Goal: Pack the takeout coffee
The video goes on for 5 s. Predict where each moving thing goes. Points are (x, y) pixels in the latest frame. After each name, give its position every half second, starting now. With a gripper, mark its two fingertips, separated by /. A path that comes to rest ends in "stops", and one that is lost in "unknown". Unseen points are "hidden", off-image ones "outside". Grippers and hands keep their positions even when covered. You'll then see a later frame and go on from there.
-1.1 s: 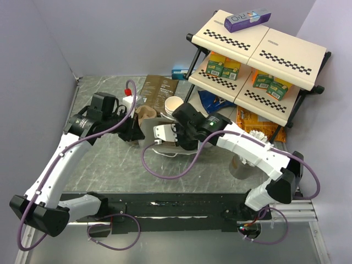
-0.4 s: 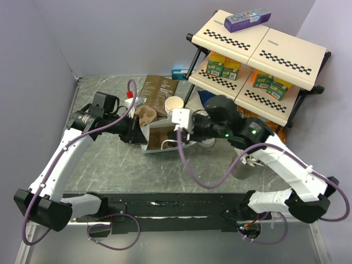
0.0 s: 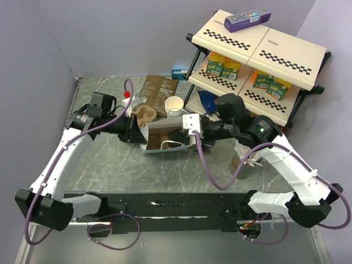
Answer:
light blue paper bag: (168, 136) (169, 135) (167, 143) (167, 153) (166, 157) (164, 150) stops
coffee cup with black lid: (177, 137) hidden hidden hidden hidden (171, 151) stops
robot's left gripper: (147, 142)/(147, 142) (146, 141)/(146, 141) (142, 139)/(147, 141) (135, 126)/(146, 134) (131, 111)/(144, 121) (127, 107)/(141, 117) (125, 100)/(140, 111) (131, 87)/(145, 97) (131, 76)/(146, 87) (130, 83)/(144, 93) (129, 82)/(143, 93)
robot's right gripper: (188, 147)/(187, 129) (183, 153)/(181, 146) (180, 155)/(180, 155) (180, 157)/(180, 157) (178, 146)/(178, 146) (179, 154)/(178, 149) (208, 145)/(210, 136) (234, 152)/(237, 147) (245, 148)/(251, 143) (246, 144)/(250, 141) (242, 146)/(246, 143)

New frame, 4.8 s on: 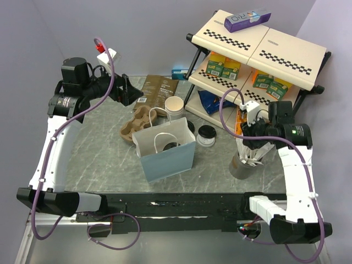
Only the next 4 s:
white wrapped straw: (249, 151) (249, 151) (249, 151) (247, 145) (236, 130) (208, 121) (176, 132) (158, 145) (158, 147)
robot's left gripper: (129, 82)/(143, 93) (129, 82)/(143, 93) (127, 84)/(141, 94) (127, 85)/(141, 94) (128, 85)/(141, 94) (126, 84)/(139, 93) (120, 82)/(135, 91) (117, 81)/(133, 91) (110, 85)/(127, 91)
robot's right gripper: (244, 143)/(248, 140) (241, 148)/(245, 144) (241, 143)/(241, 143) (249, 135)/(249, 135) (256, 107)/(256, 107) (227, 103)/(227, 103) (187, 105)/(187, 105) (154, 121)/(158, 110) (194, 95)/(213, 85)

